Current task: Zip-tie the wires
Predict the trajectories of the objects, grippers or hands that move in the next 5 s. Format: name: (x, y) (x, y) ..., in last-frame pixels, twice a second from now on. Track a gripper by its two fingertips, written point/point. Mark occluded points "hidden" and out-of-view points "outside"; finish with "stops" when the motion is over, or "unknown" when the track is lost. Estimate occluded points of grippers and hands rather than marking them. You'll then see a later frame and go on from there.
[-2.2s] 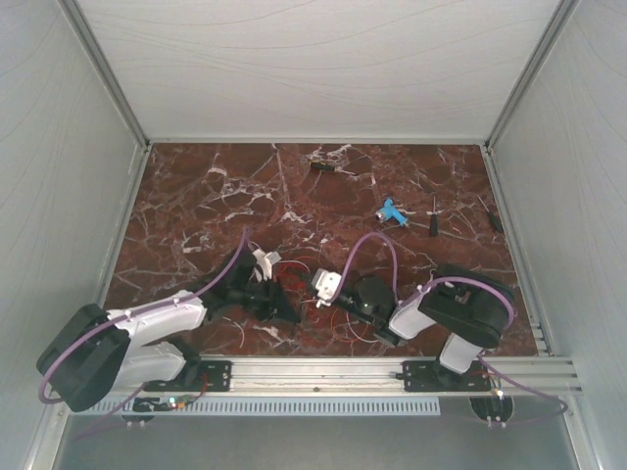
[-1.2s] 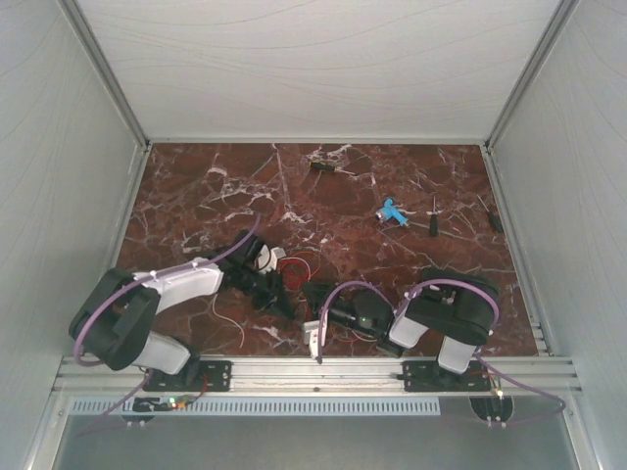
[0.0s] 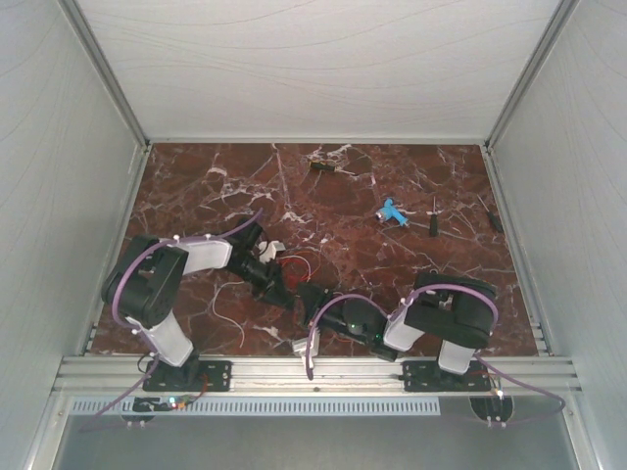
robot's right gripper: (295, 286)/(295, 285) (297, 287)/(296, 286) (292, 289)/(291, 289) (293, 295)/(292, 295) (290, 300)/(290, 299) (290, 302)/(289, 302) (290, 304)/(290, 303) (290, 305)/(289, 304) (286, 305)/(286, 304) stops

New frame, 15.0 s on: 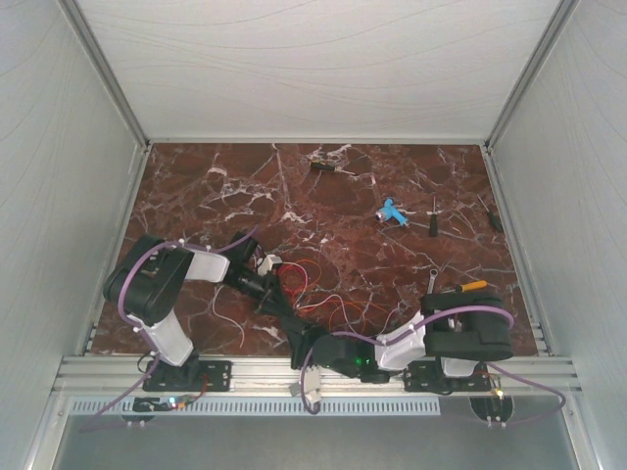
robot's right gripper: (288, 318)/(282, 318) (293, 318)/(285, 318) (302, 323)/(278, 325) (307, 330)/(290, 323) (324, 294)/(351, 258) (317, 290)/(326, 292) (308, 301)/(314, 302) (300, 302)/(304, 303) (294, 305)/(298, 305) (297, 306)/(302, 306) (297, 309)/(302, 309)

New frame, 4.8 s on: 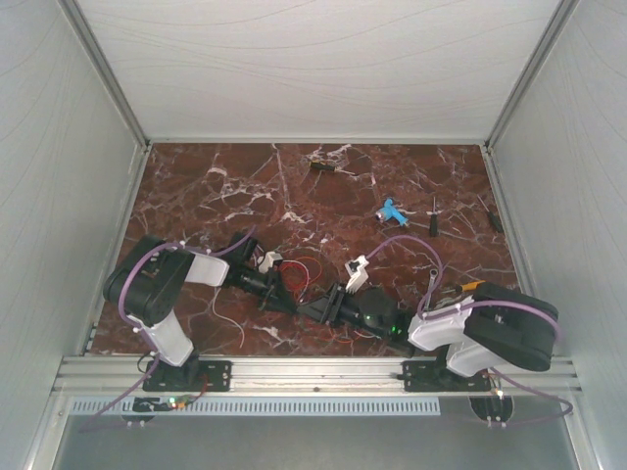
robot's right gripper: (298, 308)/(303, 309) (293, 307)/(298, 307) (291, 305)/(292, 305) (288, 309)/(289, 308) (286, 311)/(288, 310) (282, 313)/(284, 311) (285, 308)/(287, 307) stops

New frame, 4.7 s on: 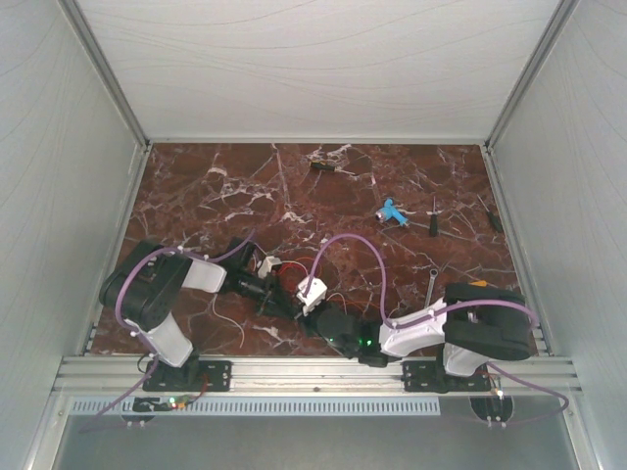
robot's right gripper: (288, 307)/(290, 306) (293, 307)/(297, 303) (290, 309)/(293, 306) (286, 310)/(288, 309) (284, 312)/(286, 311) (286, 313)/(287, 311) (285, 313)/(286, 312) (282, 314)/(284, 313) (279, 314)/(281, 313) (279, 316)/(280, 314) (272, 345)/(272, 343)

